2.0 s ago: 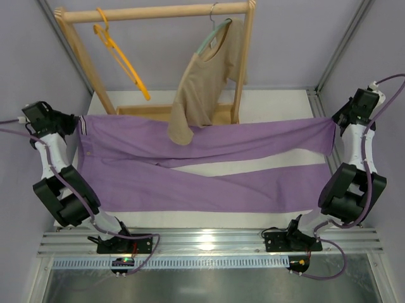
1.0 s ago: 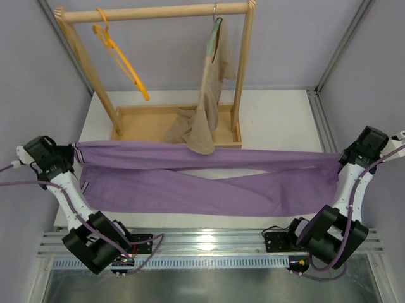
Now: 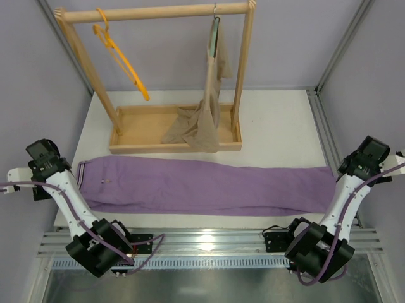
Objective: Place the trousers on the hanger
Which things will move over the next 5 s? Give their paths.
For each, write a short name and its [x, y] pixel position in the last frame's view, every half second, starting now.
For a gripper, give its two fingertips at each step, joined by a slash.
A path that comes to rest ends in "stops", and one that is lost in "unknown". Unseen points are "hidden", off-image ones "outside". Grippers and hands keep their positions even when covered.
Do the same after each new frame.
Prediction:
robot's left gripper: [61, 191]/[58, 171] [79, 201]/[79, 182] [84, 210]/[85, 190] [87, 165]/[87, 165] [85, 196]/[84, 182] [93, 171]/[97, 157] [127, 182]/[134, 170] [129, 194]/[136, 183] [127, 187]/[127, 187] [149, 176]/[151, 175] [153, 188]/[160, 182]
robot's right gripper: [359, 164]/[363, 178] [275, 151]/[284, 157] [266, 157]/[275, 162] [266, 156]/[274, 161] [270, 161]/[278, 168] [285, 181]/[290, 189] [268, 193]/[273, 197] [267, 204]/[273, 209] [270, 206]/[276, 210] [268, 174]/[275, 178] [277, 188]/[284, 193]

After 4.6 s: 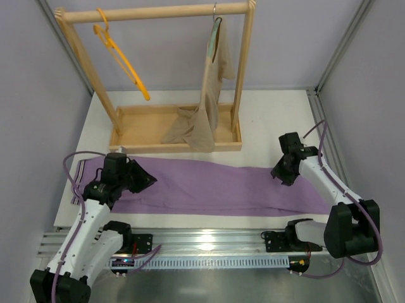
purple trousers: [200, 187] [197, 181] [195, 176] [195, 175] [195, 175] [195, 175] [195, 175] [195, 175] [195, 175] [196, 176] [198, 180]
robot's left gripper: [154, 181]/[156, 179] [151, 186]/[159, 180] [145, 174]/[155, 167] [157, 187]/[167, 182] [153, 192]/[167, 186] [151, 189]/[157, 186] [148, 191]/[154, 188] [143, 193]/[155, 179] [151, 195]/[157, 183] [152, 188]/[152, 188] [148, 203]/[148, 203]
robot's right gripper: [275, 178]/[282, 183] [275, 184]/[282, 188] [267, 157]/[274, 159] [262, 171]/[268, 175] [260, 180]/[265, 185] [262, 182]/[263, 183] [264, 179]/[264, 179] [264, 182]/[264, 182] [263, 182]/[263, 182] [263, 182]/[263, 182] [263, 191]/[263, 191]

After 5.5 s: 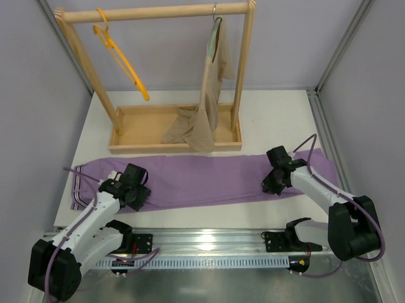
purple trousers: [199, 181] [199, 181] [197, 178] [194, 175] [194, 174] [194, 174] [194, 174] [196, 174] [197, 176] stops
robot's left gripper: [142, 203]/[147, 195] [150, 185]/[160, 176] [146, 196]/[155, 185] [147, 194]/[155, 183] [147, 194]/[155, 183] [147, 194]/[154, 183] [147, 193]/[154, 183] [147, 193]/[155, 183] [146, 193]/[153, 182] [144, 193]/[152, 182] [137, 197]/[147, 184]
robot's right gripper: [265, 191]/[265, 191] [269, 193]/[274, 197] [273, 187]/[279, 190] [271, 174]/[276, 177] [278, 171]/[283, 175] [275, 170]/[279, 175] [279, 169]/[279, 169] [284, 180]/[284, 180] [292, 171]/[297, 177] [303, 164]/[307, 170] [316, 169]/[318, 175]

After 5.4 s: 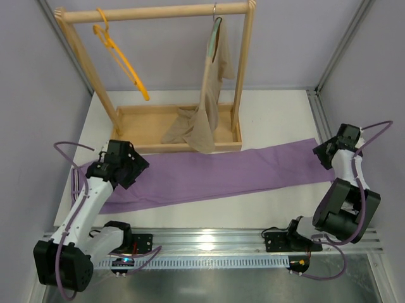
robot's left gripper: [135, 180]/[147, 166] [138, 182]/[150, 169] [139, 184]/[152, 171] [143, 179]/[156, 167] [144, 181]/[157, 168] [145, 181]/[157, 169] [141, 184]/[154, 172] [115, 175]/[125, 160] [93, 187]/[97, 169] [87, 188]/[92, 169] [108, 184]/[115, 167]
robot's right gripper: [316, 154]/[321, 163] [319, 150]/[330, 161] [317, 143]/[331, 157] [310, 142]/[324, 153] [308, 138]/[326, 147] [301, 138]/[319, 145] [297, 145]/[310, 152] [307, 151]/[319, 158] [225, 160]/[237, 158] [164, 182]/[171, 176] [168, 186]/[173, 182]

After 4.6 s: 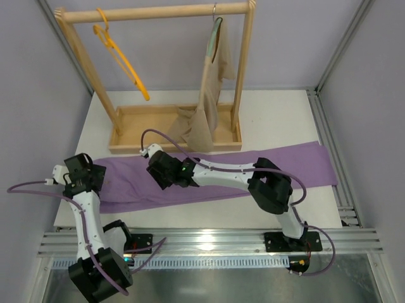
robot's left gripper: [96, 190]/[101, 172] [105, 182]/[113, 165] [80, 190]/[86, 167] [85, 215]/[83, 192] [86, 193]/[86, 192] [83, 186]/[83, 178] [74, 183]/[76, 164] [96, 186]/[97, 183] [98, 194]/[98, 194] [84, 178]/[89, 166] [93, 174]/[100, 163]
robot's right gripper: [160, 182]/[166, 176] [169, 186]/[174, 182] [170, 188]/[175, 184] [169, 190]/[175, 186] [169, 190]/[174, 187] [168, 190]/[173, 187] [169, 195]/[174, 191] [151, 206]/[155, 203] [159, 205]/[161, 204] [163, 203]/[163, 203] [171, 203]/[171, 203]

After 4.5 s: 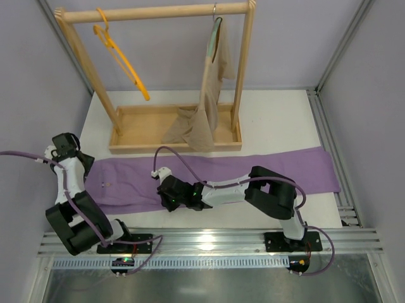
robot's left gripper: [85, 178]/[90, 166] [91, 173]/[99, 162] [84, 182]/[90, 172] [89, 172]/[89, 172] [80, 159]/[92, 138] [97, 153]/[107, 133] [96, 190]/[99, 171] [90, 214]/[88, 191] [93, 205]/[92, 194] [90, 183]/[90, 182] [93, 174]/[93, 173]
robot's right gripper: [164, 203]/[164, 203] [171, 203]/[171, 203] [171, 203]/[171, 203] [171, 203]/[172, 203] [164, 205]/[174, 195] [140, 191]/[149, 175] [148, 201]/[156, 189] [156, 202]/[164, 190] [157, 200]/[165, 188] [160, 199]/[169, 188] [160, 199]/[169, 189]

